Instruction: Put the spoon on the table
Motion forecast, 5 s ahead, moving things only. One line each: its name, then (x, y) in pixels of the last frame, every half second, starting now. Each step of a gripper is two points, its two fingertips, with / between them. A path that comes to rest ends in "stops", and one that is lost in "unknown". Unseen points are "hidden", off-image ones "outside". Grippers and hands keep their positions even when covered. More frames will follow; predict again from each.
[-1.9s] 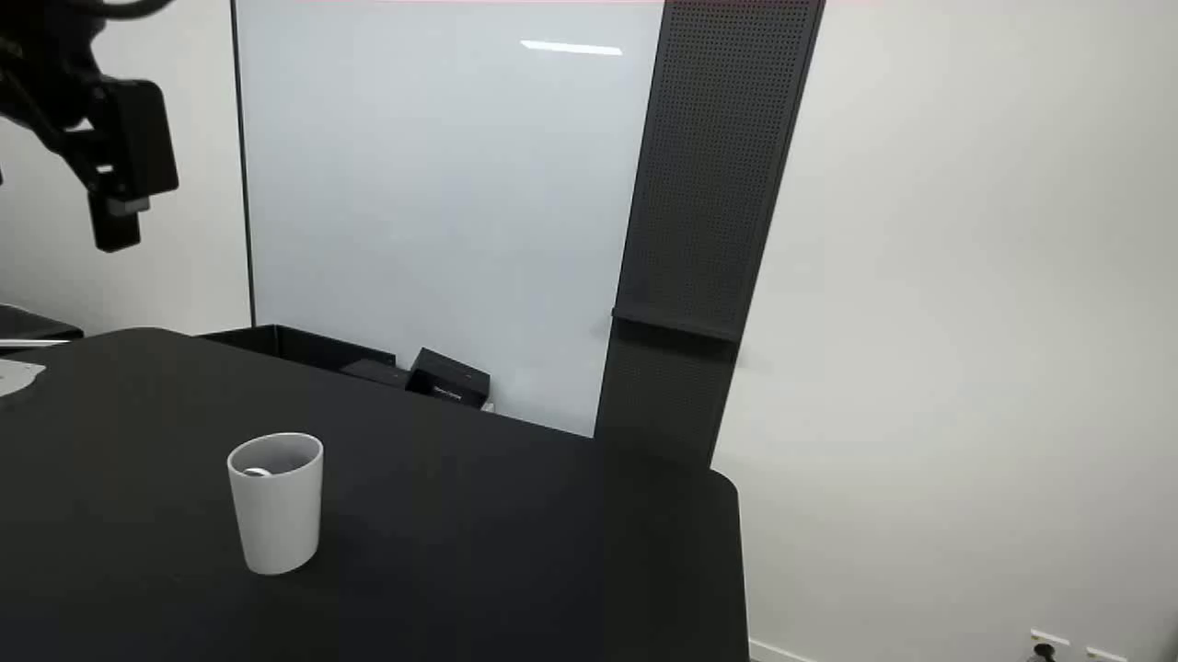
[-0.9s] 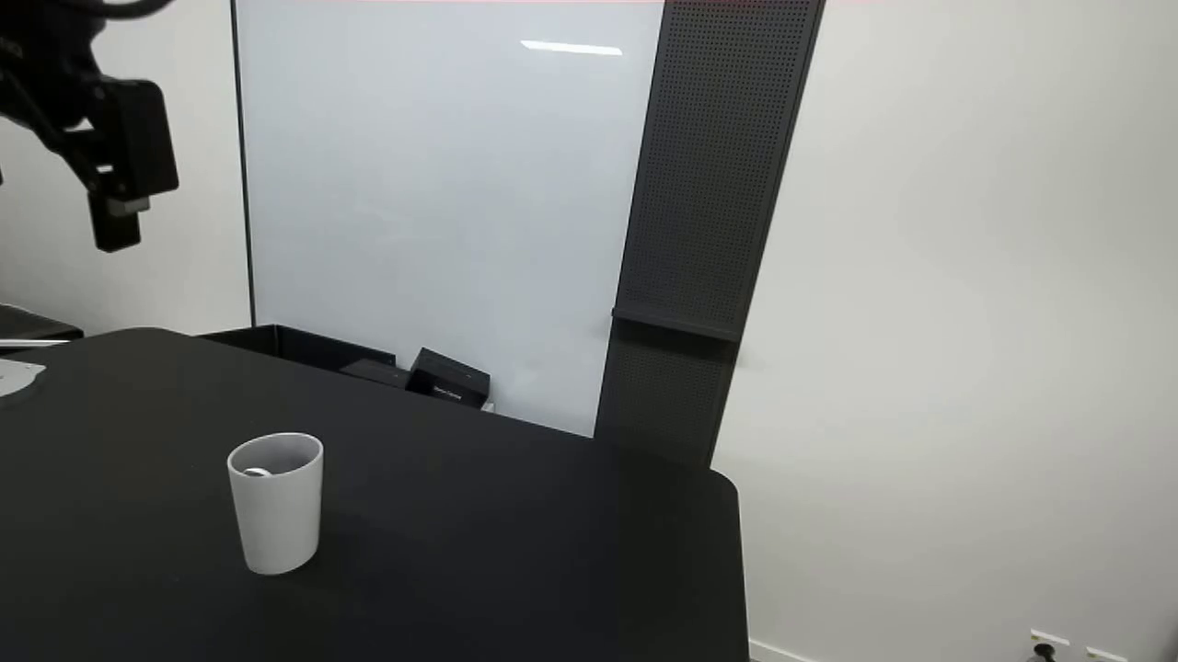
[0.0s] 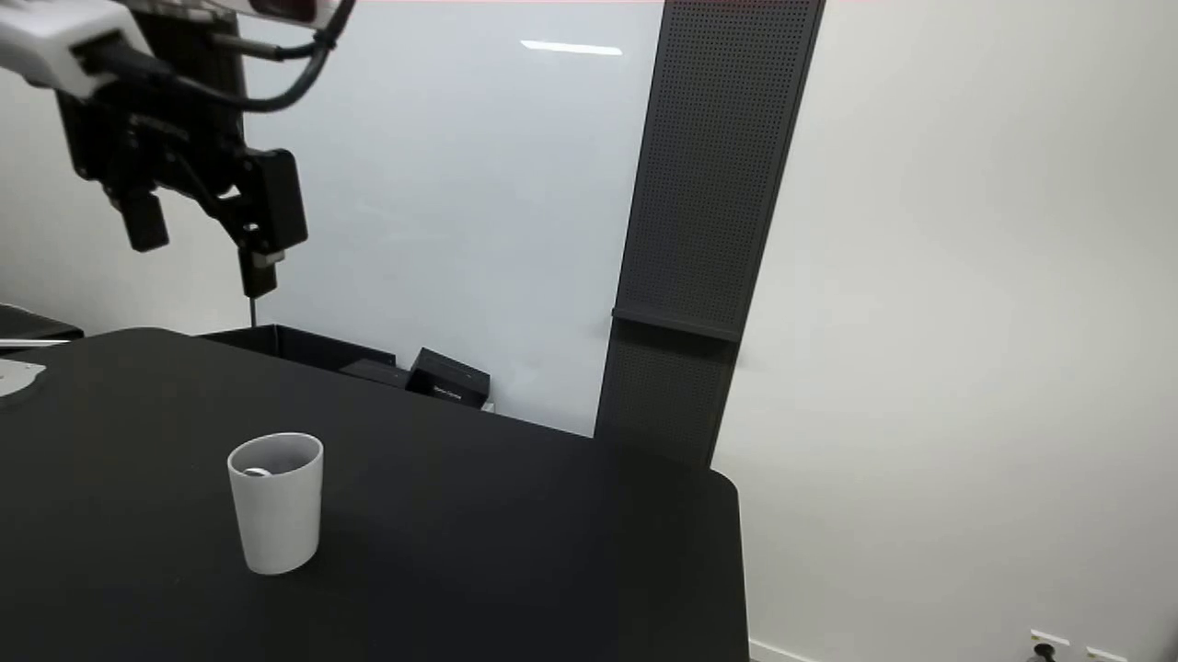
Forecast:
gripper: (257, 288)/(155, 247) (358, 319)/(296, 283) (380, 374)/(349, 331) (339, 396)/(339, 343) (177, 439)/(211, 381) (153, 445)/(191, 385) (154, 445)/(191, 386) (189, 447)/(222, 388) (217, 459)/(253, 398) (226, 471)/(265, 409) (232, 488)/(273, 423)

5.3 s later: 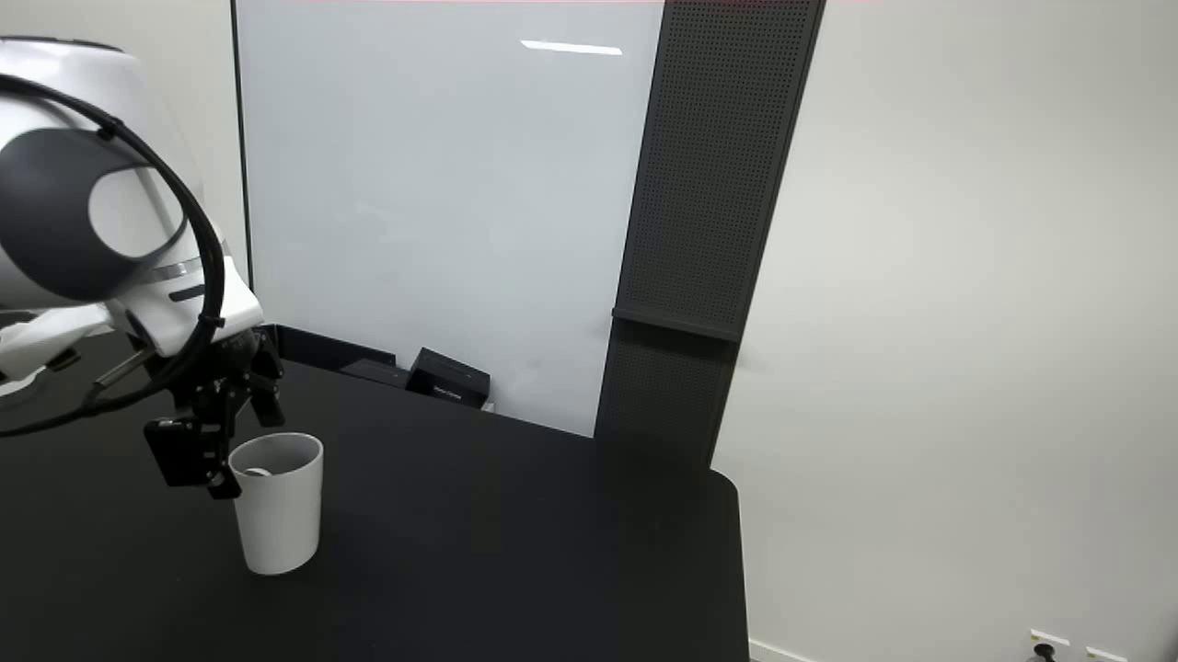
gripper: (230, 492)/(271, 427) (229, 494)/(275, 428) (238, 493)/(275, 442) (240, 487)/(264, 453) (223, 483)/(268, 421) (243, 468)/(267, 433) (250, 460)/(262, 444) (238, 476)/(273, 429) (229, 483)/(269, 421) (236, 481)/(267, 420) (254, 483)/(282, 422)

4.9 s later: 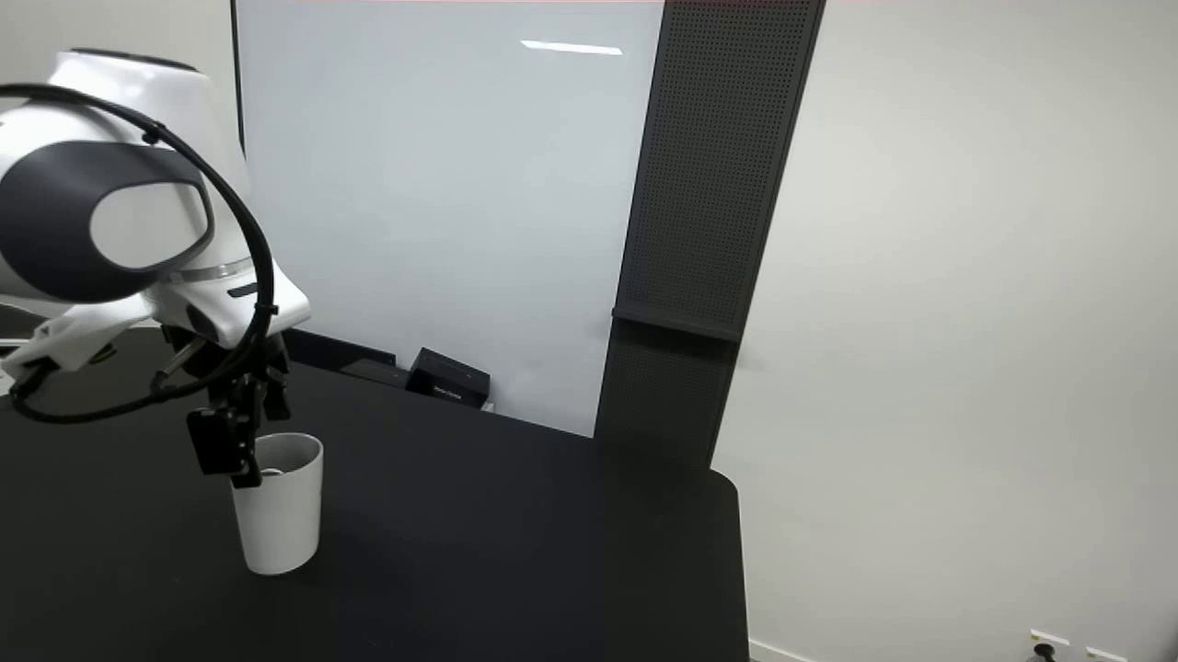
white plastic spoon: (280, 513) hidden (283, 505) (289, 483) (297, 418) (307, 356) (351, 401) (343, 509) (329, 576) (336, 609) (346, 636)
gripper: (249, 483)/(278, 422) (270, 477)/(286, 437) (280, 463)/(283, 455) (291, 434)/(292, 431) (286, 367)/(287, 363) (302, 297)/(303, 294) (352, 320)/(354, 317) (362, 440)/(365, 437) (354, 509)/(358, 506) (364, 554)/(368, 551) (374, 571)/(384, 562)

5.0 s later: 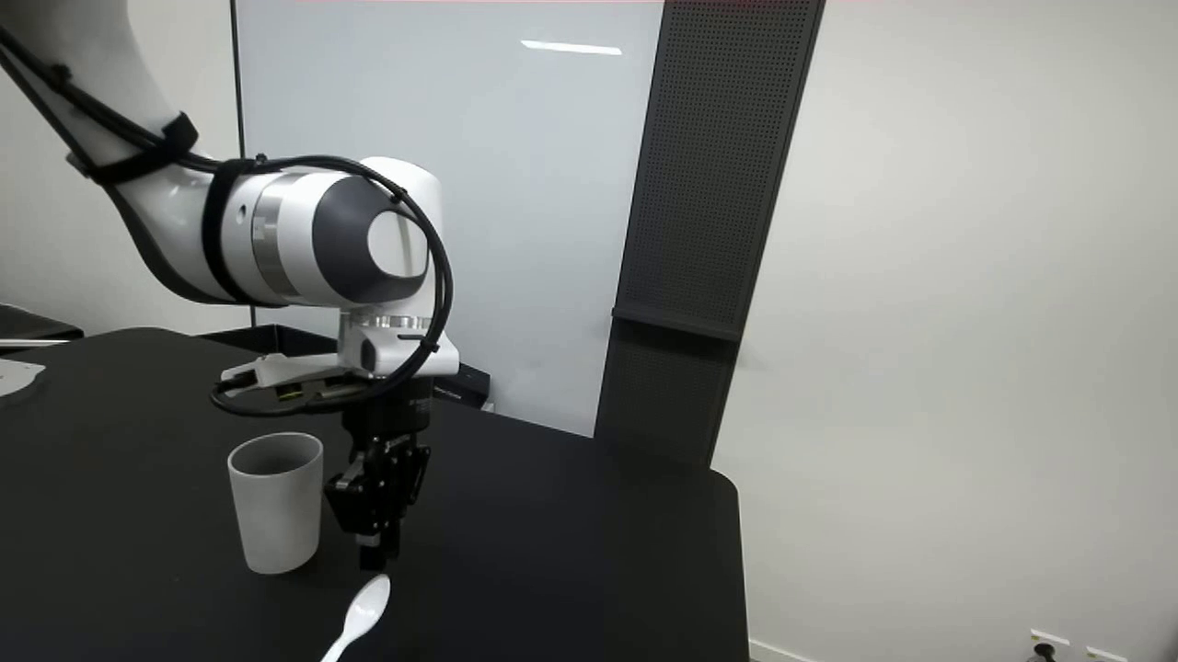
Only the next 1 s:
white plastic spoon: (346, 636) (352, 660) (352, 660)
gripper: (374, 571)/(384, 562) (374, 514)/(403, 481) (344, 458)/(376, 406)

